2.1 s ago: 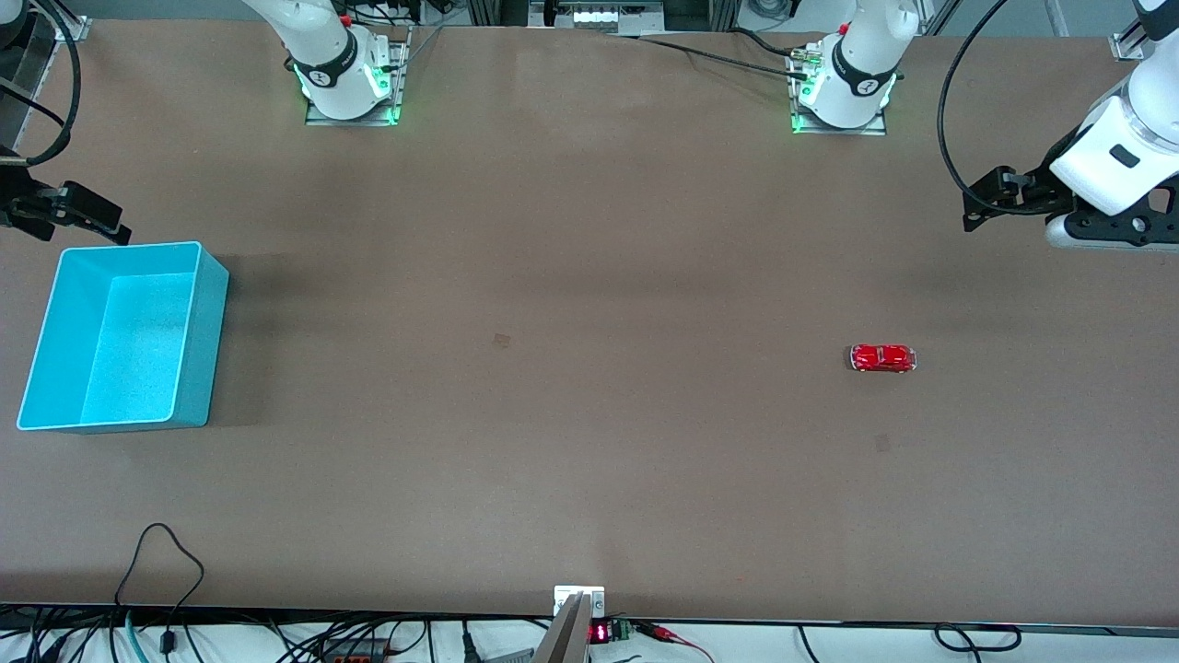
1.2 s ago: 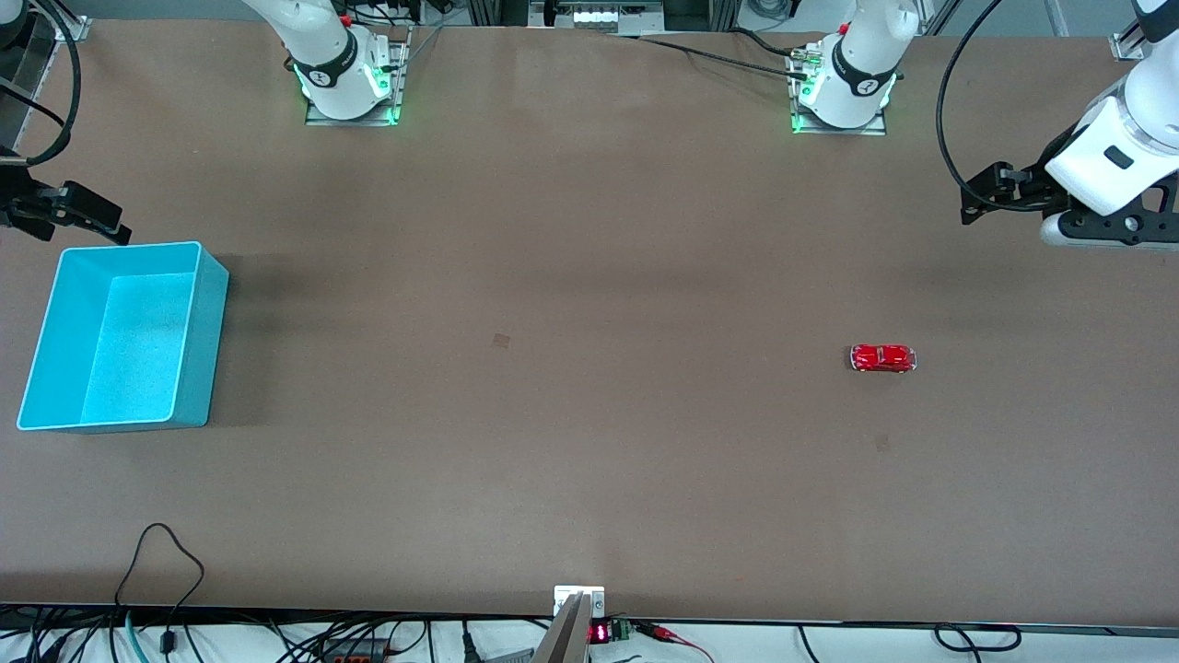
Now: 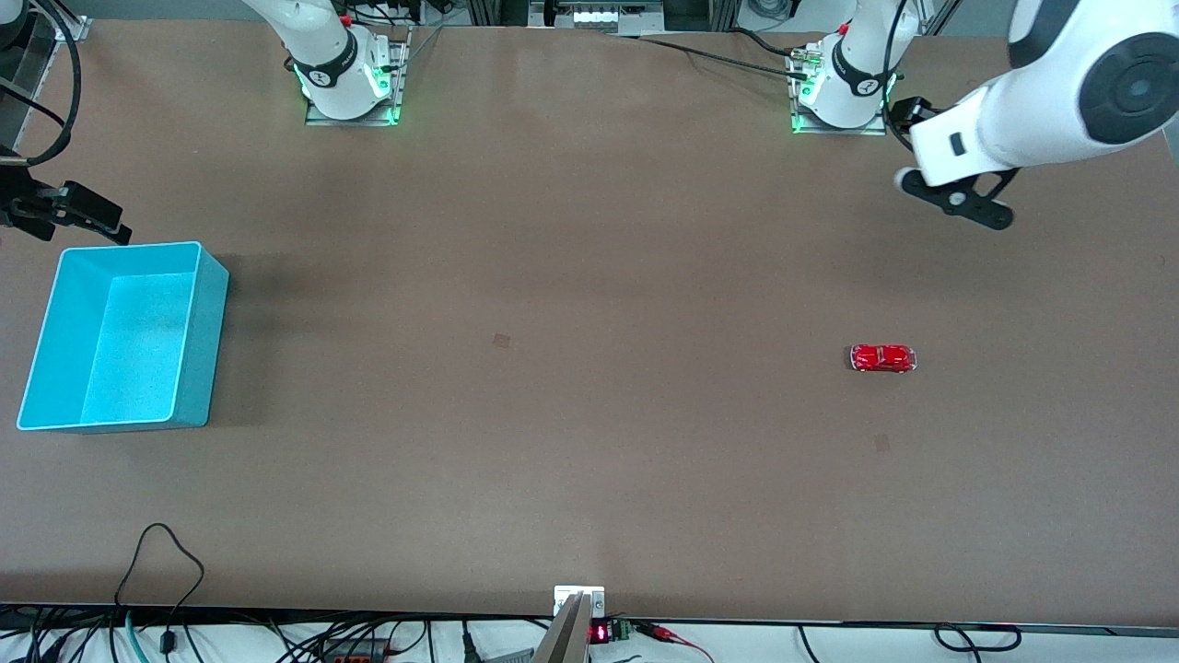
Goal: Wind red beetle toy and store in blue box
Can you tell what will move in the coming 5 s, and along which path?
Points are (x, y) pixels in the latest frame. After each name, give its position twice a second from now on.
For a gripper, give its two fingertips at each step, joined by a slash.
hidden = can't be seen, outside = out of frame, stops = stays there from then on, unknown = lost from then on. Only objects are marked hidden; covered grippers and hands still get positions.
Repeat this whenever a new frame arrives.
red beetle toy car: (882, 357) (882, 357) (882, 357) (882, 357) (882, 357) (882, 357) (882, 357) (882, 357) (891, 357) (922, 357) (950, 355)
robot's left gripper: (903, 128)/(966, 154) (890, 176)/(927, 226) (873, 268)/(896, 315) (874, 314)/(888, 359) (888, 330)/(896, 377) (897, 335)/(905, 377) (885, 343)/(889, 372) (884, 348)/(887, 369) (887, 347)/(890, 369) (925, 345)/(929, 366) (951, 344)/(956, 365)

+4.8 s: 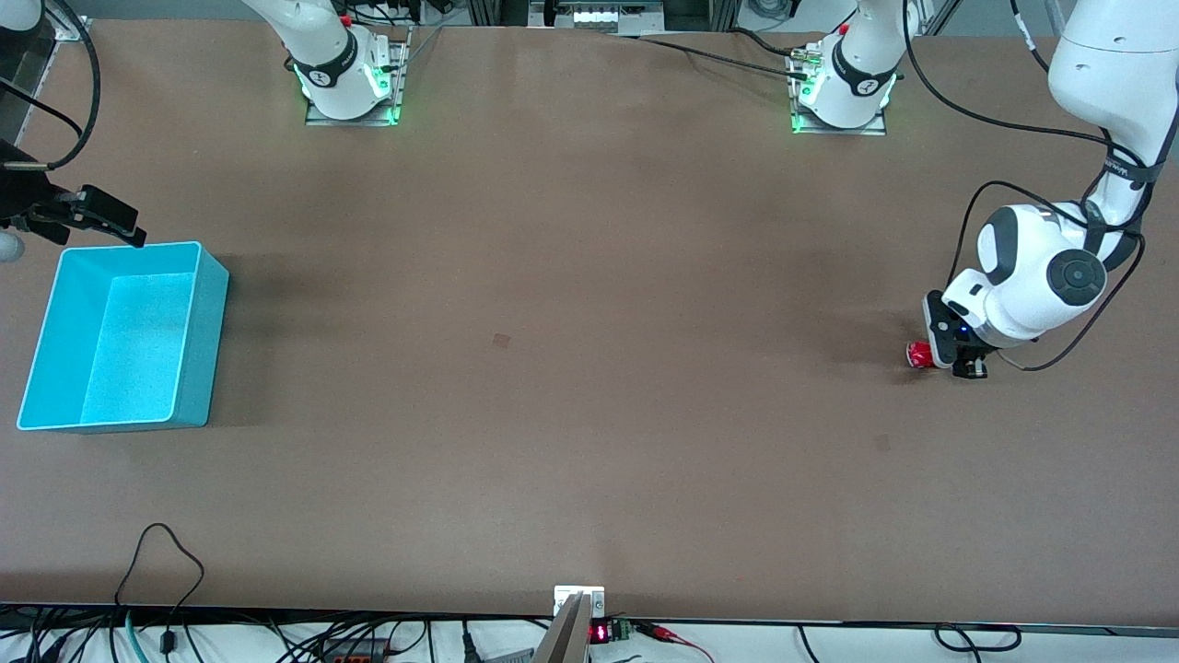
red beetle toy car: (940, 355) (965, 354) (970, 354) (976, 354) (980, 354) (970, 354) (873, 351) (699, 347) (542, 344) (438, 341) (392, 341)
robot's left gripper: (940, 343)/(945, 365) (966, 343)/(971, 364) (972, 343)/(977, 364) (977, 343)/(982, 364) (981, 343)/(986, 364) (979, 336)/(985, 366) (992, 329)/(1002, 374) (1018, 311)/(1034, 359) (1051, 282)/(1074, 333) (1054, 269)/(1089, 321) (990, 261)/(1048, 300)

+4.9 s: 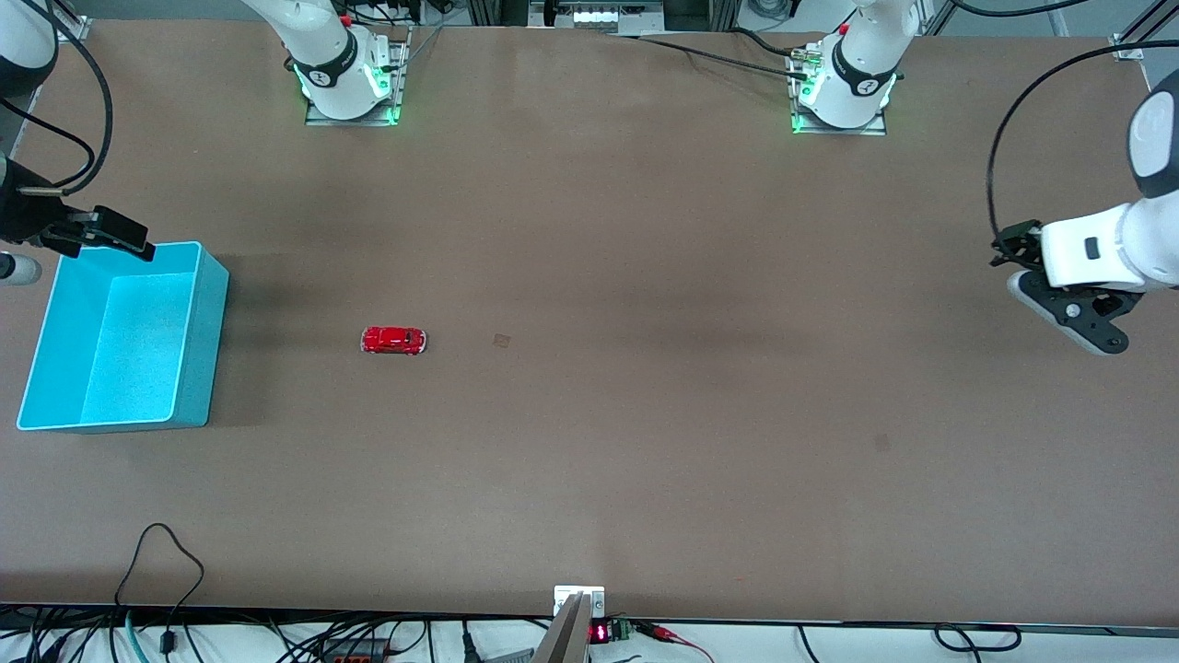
red beetle toy car: (392, 341) (392, 341) (392, 341) (392, 341) (392, 341) (392, 341) (392, 341) (392, 341) (392, 341) (392, 341) (323, 350)
robot's left gripper: (999, 261)/(1055, 302) (956, 220)/(1023, 243) (989, 220)/(1061, 234) (996, 245)/(1070, 254) (998, 276)/(1069, 274) (976, 271)/(1047, 271) (981, 258)/(1051, 256) (998, 232)/(1069, 229) stops
robot's right gripper: (80, 251)/(148, 254) (132, 272)/(197, 270) (231, 311)/(289, 299) (299, 355)/(346, 325) (334, 365)/(368, 323) (369, 373)/(395, 328) (376, 368)/(395, 322) (378, 363)/(395, 317) (397, 358)/(409, 320) (400, 352)/(406, 330) (380, 370)/(391, 348)

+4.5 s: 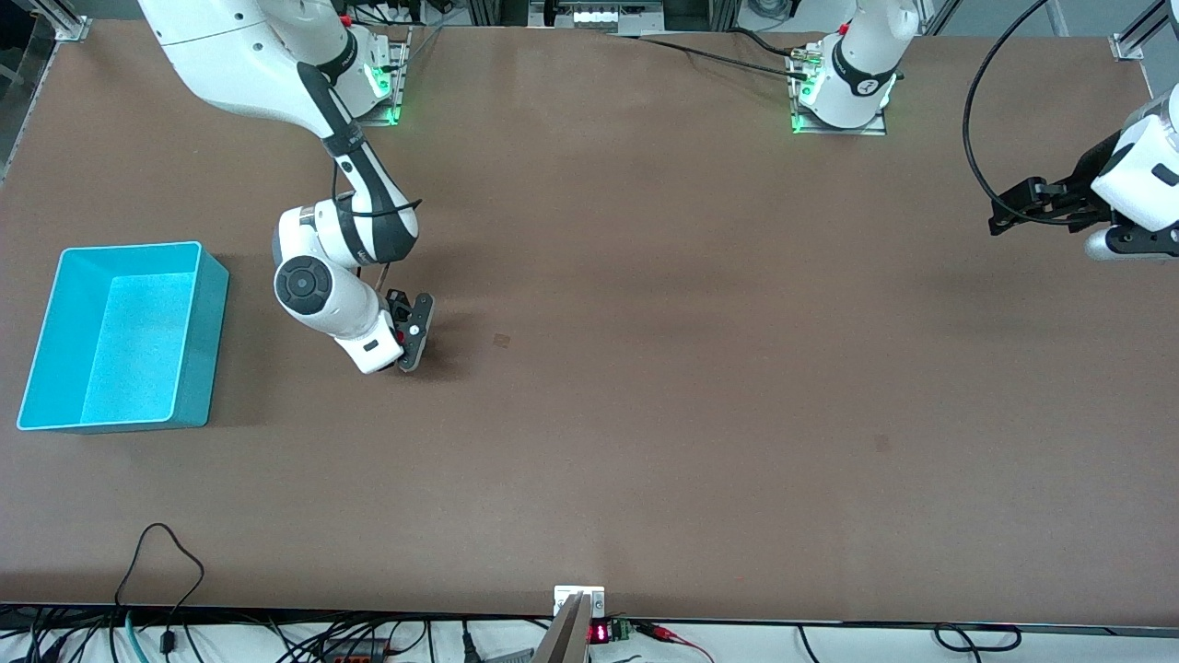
red beetle toy car: (392, 341) (321, 350) (249, 359) (178, 345) (133, 323) (142, 326) (160, 333) stops
robot's right gripper: (400, 352)/(406, 330) (378, 371)/(389, 348) (241, 390)/(266, 374) (160, 359)/(184, 358) (117, 335)/(139, 337) (128, 336)/(149, 339) (143, 344)/(165, 347) (143, 343)/(170, 347) (98, 342)/(146, 346) (72, 313)/(126, 318) (72, 261)/(133, 265)

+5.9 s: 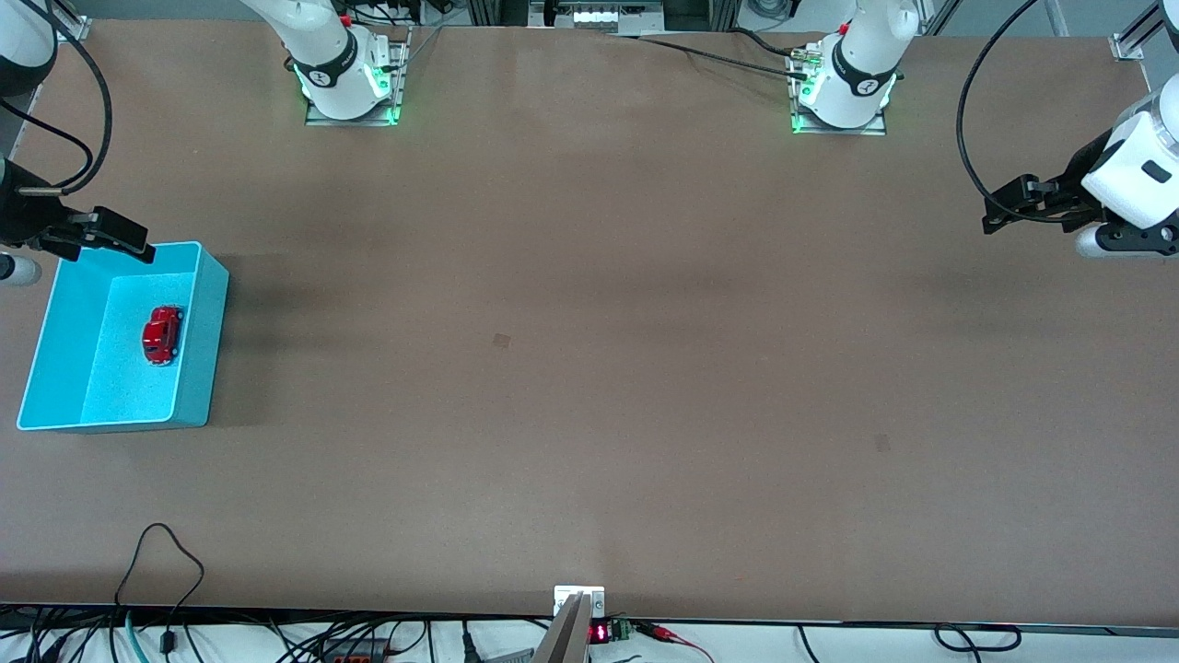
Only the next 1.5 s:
robot's right gripper: (80, 254)/(148, 256) (79, 241)/(146, 244) (82, 239)/(152, 241) (78, 229)/(148, 231)

